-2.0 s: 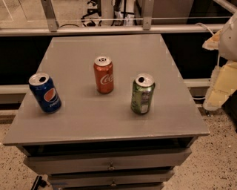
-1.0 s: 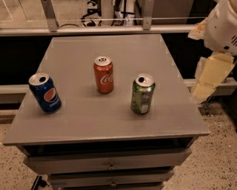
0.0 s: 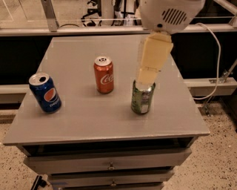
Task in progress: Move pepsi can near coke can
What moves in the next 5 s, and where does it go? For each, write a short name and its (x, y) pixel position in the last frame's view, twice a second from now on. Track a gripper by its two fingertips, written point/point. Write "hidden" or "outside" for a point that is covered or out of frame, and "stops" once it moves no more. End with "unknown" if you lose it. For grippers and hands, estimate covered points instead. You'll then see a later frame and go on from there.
robot gripper: (143, 86)/(136, 16) (115, 80)/(110, 11) (96, 79)/(91, 16) (81, 83)/(77, 26) (68, 95)/(63, 45) (57, 103)/(54, 53) (47, 111)/(45, 62) (43, 108)/(42, 61) (42, 107)/(42, 61) (44, 108)/(44, 63) (45, 111)/(45, 65)

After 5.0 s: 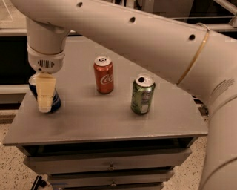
blue Pepsi can: (45, 93) (45, 92) (46, 90) (51, 81) (61, 66) (73, 48) (84, 30) (100, 29) (115, 27) (122, 32) (129, 39)
robot gripper: (45, 111)/(45, 65) (45, 106)/(46, 71) (46, 98)/(47, 79) (52, 90)/(52, 70) (62, 76)/(62, 55) (74, 60)/(74, 39) (85, 43)/(85, 22) (100, 40)/(99, 20) (115, 36)/(114, 18) (122, 40)/(121, 24) (129, 47)/(127, 31)

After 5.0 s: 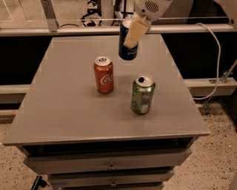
blue Pepsi can: (129, 39) (128, 49) (125, 57) (122, 64) (123, 66) (124, 68) (124, 69) stops
robot gripper: (129, 47)/(127, 31) (129, 55)/(127, 40) (125, 63)/(124, 49) (122, 70)/(122, 56) (123, 72)/(122, 58) (124, 73)/(123, 60) (125, 73)/(124, 60) (125, 75)/(125, 58) (126, 78)/(125, 53) (126, 80)/(125, 49) (126, 78)/(125, 46)

